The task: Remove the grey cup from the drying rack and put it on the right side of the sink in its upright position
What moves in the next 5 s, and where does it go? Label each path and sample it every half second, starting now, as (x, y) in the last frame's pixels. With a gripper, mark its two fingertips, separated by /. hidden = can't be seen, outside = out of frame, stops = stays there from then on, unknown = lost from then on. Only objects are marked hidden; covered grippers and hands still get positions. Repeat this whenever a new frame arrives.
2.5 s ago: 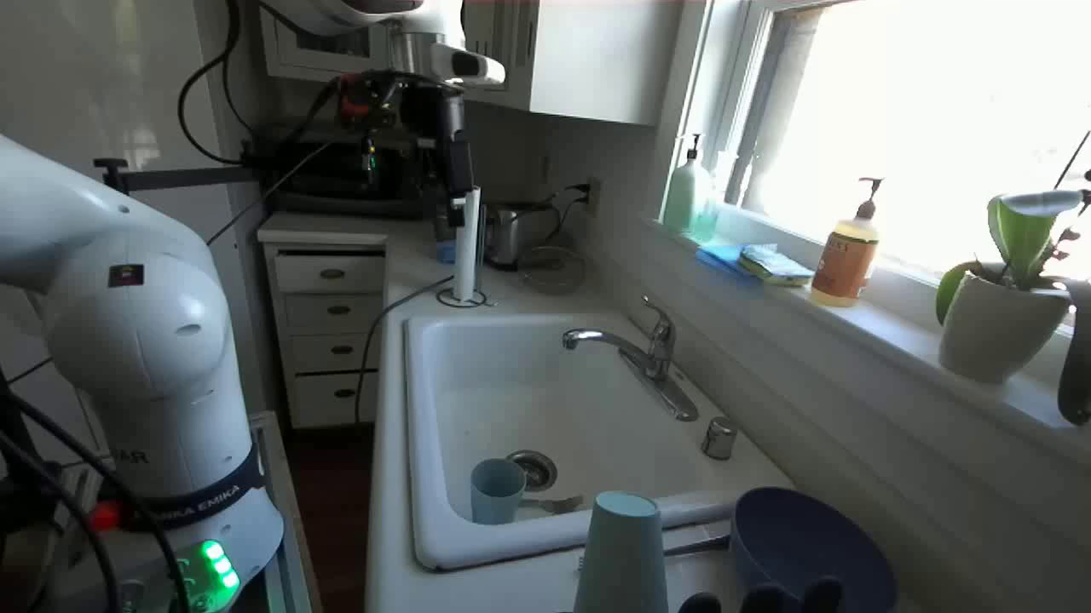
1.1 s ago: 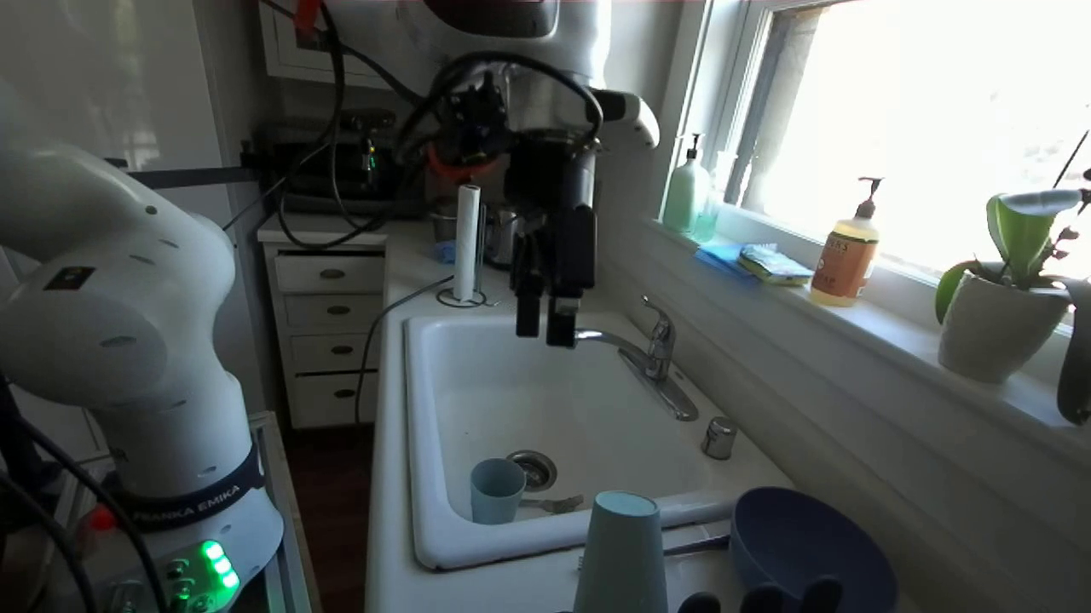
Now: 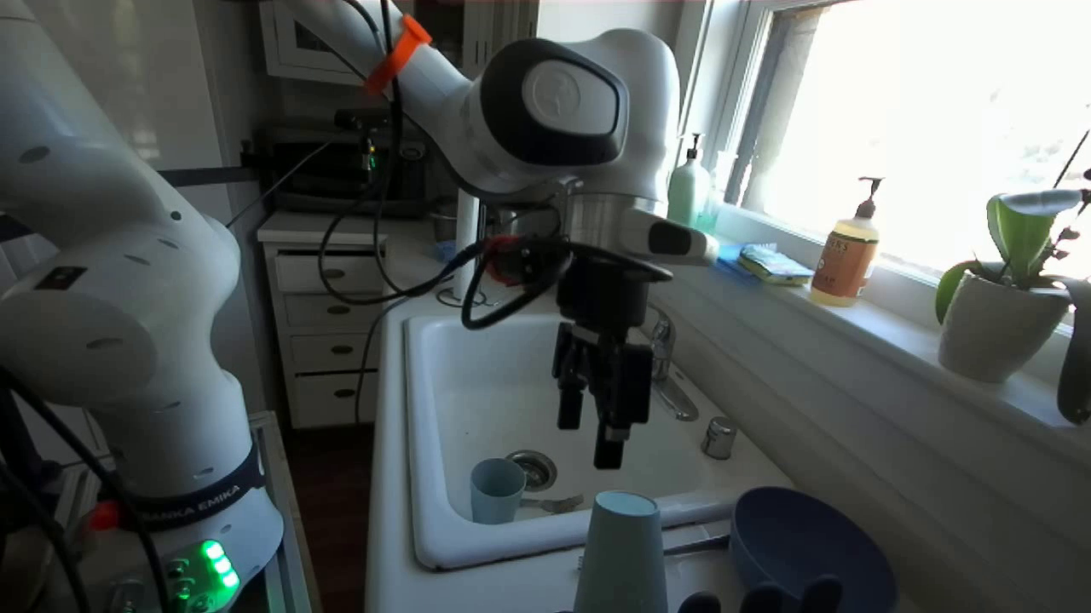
tall grey-blue cup: (622, 570) (622, 570) (622, 570) (623, 566) (630, 541) (635, 520) (640, 501) (645, 490) (647, 516) (649, 542) (644, 570)
gripper: (605, 467)/(570, 431) (629, 523)/(588, 477) (642, 542)/(608, 503) (653, 543)/(619, 507) (656, 518)/(618, 486) (686, 424)/(640, 408) (678, 407)/(632, 394) (664, 431)/(618, 428) (666, 447)/(620, 445) (666, 474)/(619, 474) (657, 513)/(610, 514)

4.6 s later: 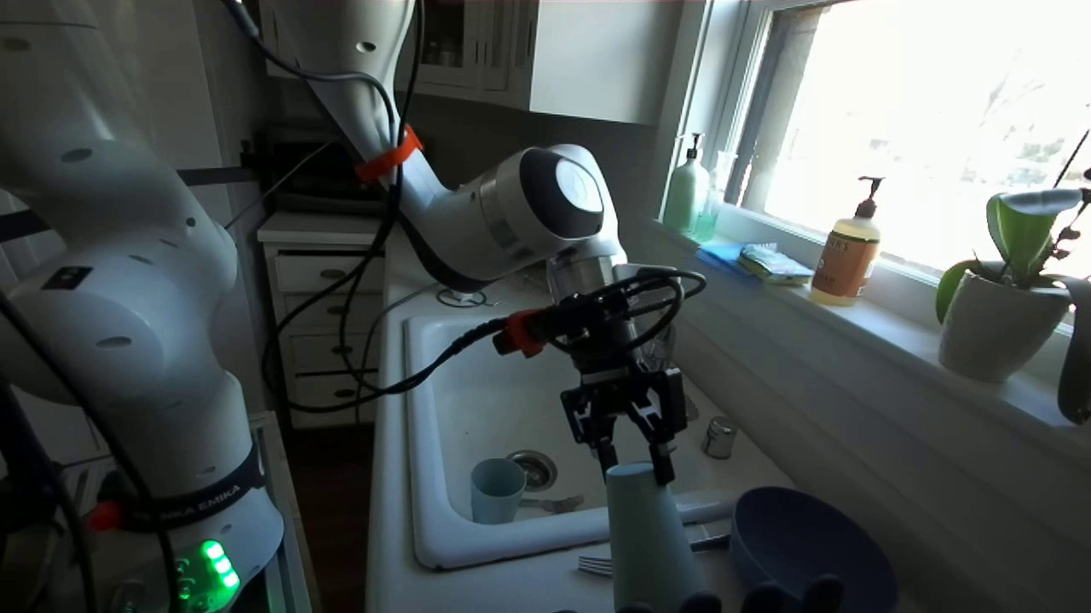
tall grey-blue cup: (649, 547) (645, 571) (653, 567) (668, 543) (685, 526) stops
gripper: (663, 482)/(616, 482) (658, 517)/(611, 519) (663, 517)/(607, 525) (665, 524)/(598, 533) (671, 528)/(603, 536) (708, 531)/(632, 523) (724, 530)/(645, 517) (740, 525)/(661, 502) (774, 523)/(691, 496) (771, 542)/(692, 512) (761, 540)/(692, 512)

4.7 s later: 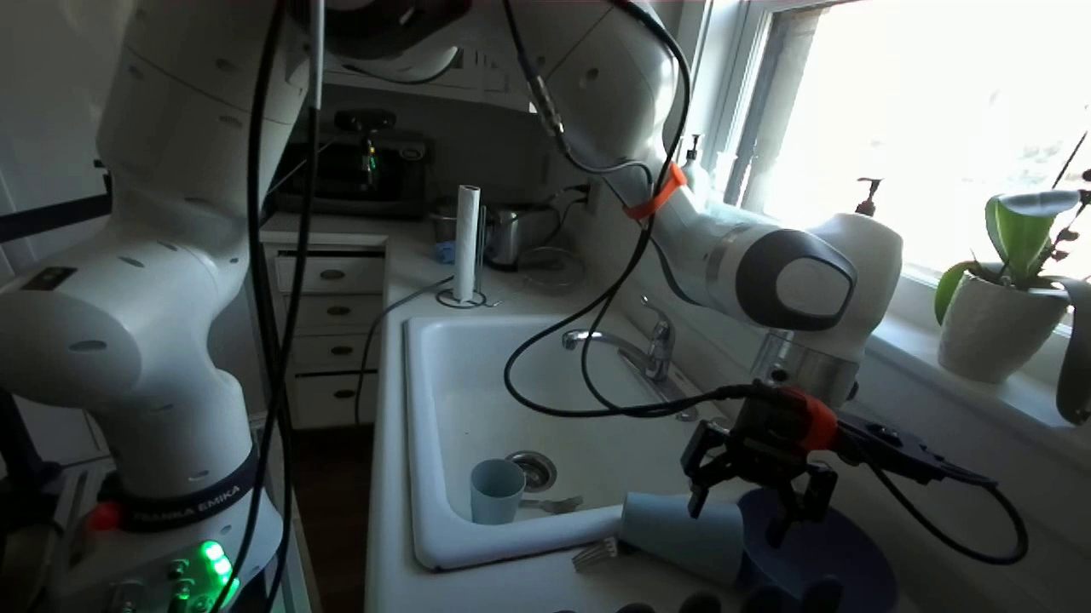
tall grey-blue cup: (685, 533) (685, 533) (685, 533) (684, 533) (687, 531) (687, 524) (687, 516) (654, 512) (626, 510) stops
metal fork: (648, 540) (648, 540) (648, 540) (648, 540) (649, 540) (650, 556) (651, 572) stops
gripper: (766, 542)/(693, 515) (752, 540)/(693, 514) (750, 542)/(693, 514) (736, 537)/(701, 519) (733, 530)/(715, 520) (728, 520)/(716, 513) (690, 489)/(686, 487) (642, 469)/(639, 467) (610, 478)/(607, 476) (607, 482)/(604, 481) (616, 496)/(580, 486)

